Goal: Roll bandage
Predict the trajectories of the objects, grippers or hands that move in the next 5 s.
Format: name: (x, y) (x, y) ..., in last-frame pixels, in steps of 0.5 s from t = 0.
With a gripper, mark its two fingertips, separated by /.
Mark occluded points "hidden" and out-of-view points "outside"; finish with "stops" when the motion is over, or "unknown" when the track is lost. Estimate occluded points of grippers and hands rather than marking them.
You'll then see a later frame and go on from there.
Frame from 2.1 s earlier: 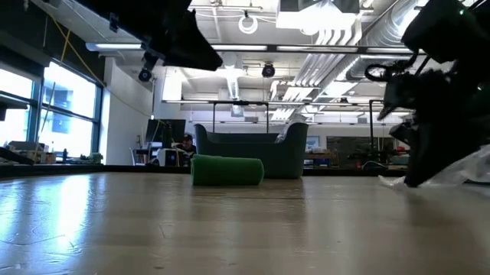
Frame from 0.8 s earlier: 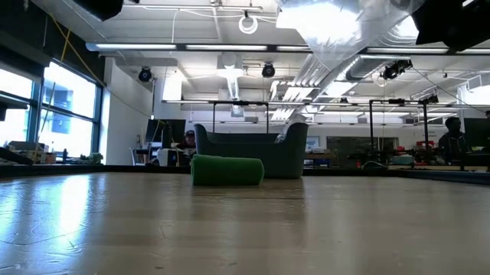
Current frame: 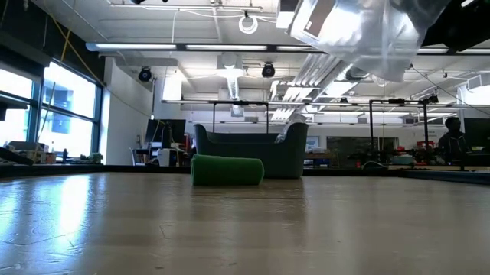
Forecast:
clear plastic zipper bag: (364, 23) (355, 25) (352, 33) (324, 58) (295, 83) (278, 98) (279, 98) (280, 98) (281, 97) (285, 92) (290, 90)
robot's left gripper: outside outside outside (282, 50)/(282, 50) (283, 62)/(283, 62) (283, 62)/(283, 62) (284, 61)/(284, 61) (284, 61)/(284, 61) (284, 61)/(284, 61) (286, 57)/(287, 57) (298, 25)/(305, 18)
robot's right gripper: outside outside outside outside (313, 30)/(313, 30) (308, 22)/(301, 30) (322, 24)/(318, 30) (305, 35)/(304, 37) (309, 15)/(304, 23) (307, 43)/(307, 44) (311, 49)/(311, 49)

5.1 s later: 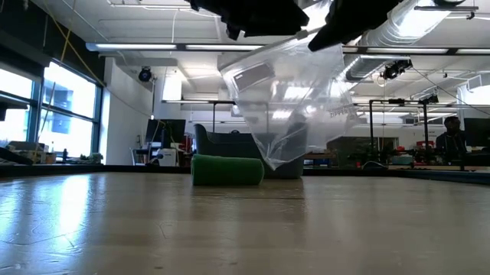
clear plastic zipper bag: (291, 90) (288, 87) (281, 85) (274, 82) (273, 83) (271, 84) (273, 82) (274, 83) (275, 86) stops
robot's left gripper: (299, 27)/(306, 20) (305, 31)/(307, 30) (279, 40)/(281, 40) (266, 46)/(267, 46) (267, 45)/(267, 45) (276, 33)/(278, 31) (282, 23)/(288, 18) (286, 33)/(287, 32) (266, 40)/(268, 40) (225, 64)/(226, 63) (216, 66)/(217, 66)
robot's right gripper: (310, 49)/(310, 49) (309, 38)/(309, 38) (313, 42)/(313, 42) (309, 37)/(309, 37) (300, 18)/(297, 23) (300, 24)/(300, 25) stops

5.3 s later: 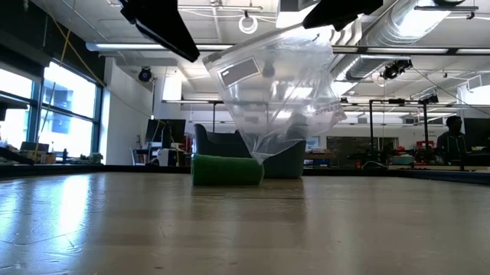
clear plastic zipper bag: (276, 87) (276, 86) (290, 88) (297, 89) (303, 95) (304, 99) (296, 98) (290, 97) (276, 90) (199, 67) (189, 88)
robot's left gripper: (199, 60)/(201, 58) (241, 26)/(245, 20) (258, 52)/(262, 44) (269, 35)/(270, 24) (290, 45)/(294, 34) (285, 51)/(290, 43) (283, 30)/(288, 20) (276, 62)/(281, 55) (252, 94)/(253, 93) (172, 51)/(172, 51) (195, 90)/(195, 90)
robot's right gripper: (304, 27)/(304, 27) (310, 19)/(310, 19) (310, 18)/(310, 18) (310, 18)/(310, 18) (309, 19)/(309, 19) (314, 30)/(314, 30) (315, 32)/(315, 32) (315, 30)/(315, 30) (290, 31)/(290, 31) outside/(252, 0) (215, 65)/(210, 60)

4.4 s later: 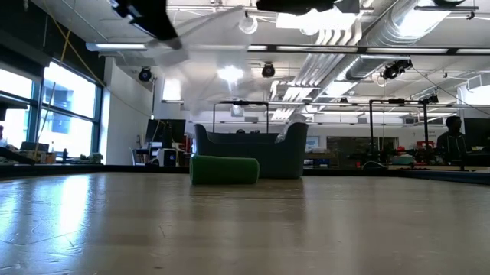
clear plastic zipper bag: (201, 63) (191, 84) (187, 101) (188, 103) (163, 111) (139, 119) (152, 110) (190, 124) (191, 137) (201, 127) (207, 109)
green bandage roll: (224, 170) (226, 170) (227, 170) (227, 170) (227, 170) (227, 170) (243, 146) (246, 86) (251, 103) (251, 109) (241, 99)
robot's left gripper: (188, 49)/(188, 49) (189, 88)/(189, 88) (197, 71)/(197, 71) (172, 82)/(172, 82) (122, 90)/(122, 90) (117, 92)/(117, 92) (130, 87)/(130, 87) (164, 110)/(164, 110) (195, 110)/(195, 110) (216, 99)/(216, 99) (227, 93)/(227, 93)
robot's right gripper: (263, 7)/(260, 10) (216, 36)/(212, 34) (227, 113)/(218, 105) (226, 62)/(218, 58) (270, 129)/(259, 132) (248, 174)/(240, 170) (241, 169)/(240, 169) (262, 66)/(261, 67) (263, 108)/(262, 108) stops

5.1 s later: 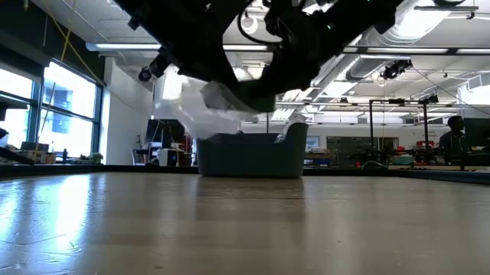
clear plastic zipper bag: (208, 105) (225, 120) (223, 115) (212, 105) (213, 123) (224, 131) (222, 112) (203, 94) (217, 109) (228, 119) (229, 120)
green bandage roll: (238, 96) (238, 114) (231, 118) (217, 120) (213, 145) (234, 146) (232, 124) (214, 114) (226, 127) (238, 137) (238, 137)
robot's left gripper: (234, 88)/(234, 88) (239, 88)/(239, 88) (201, 87)/(201, 87) (213, 71)/(213, 71) (189, 62)/(194, 58) (159, 37)/(168, 34) (159, 79)/(169, 75) (182, 44)/(185, 30) (183, 52)/(187, 42) (189, 74)/(195, 66) (196, 68)/(198, 64)
robot's right gripper: (253, 99)/(254, 100) (241, 77)/(245, 85) (234, 40)/(234, 51) (236, 72)/(230, 70) (234, 109)/(234, 109) (234, 78)/(234, 78) (230, 64)/(230, 64) (237, 67)/(237, 67) (244, 79)/(244, 79) stops

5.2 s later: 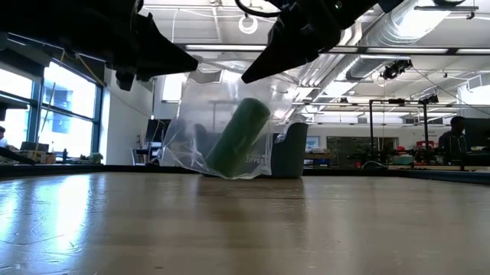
clear plastic zipper bag: (229, 120) (230, 108) (239, 100) (233, 94) (218, 86) (203, 78) (211, 79) (210, 80) (207, 82) (207, 84) (203, 85)
green bandage roll: (238, 137) (237, 130) (246, 124) (243, 118) (231, 110) (218, 101) (224, 105) (224, 107) (222, 109) (222, 111) (219, 112)
robot's left gripper: (196, 65)/(196, 65) (210, 51)/(210, 51) (224, 29)/(224, 29) (224, 28)/(224, 28) (221, 23)/(221, 23) outside outside outside outside stops
robot's right gripper: (245, 80)/(245, 80) (259, 35)/(257, 40) outside (224, 15)/(222, 20) (235, 44)/(234, 45) (273, 92)/(272, 93) (303, 102)/(302, 102) (274, 47)/(268, 54) (271, 66)/(269, 68) (279, 74)/(276, 77) (260, 42)/(254, 50)

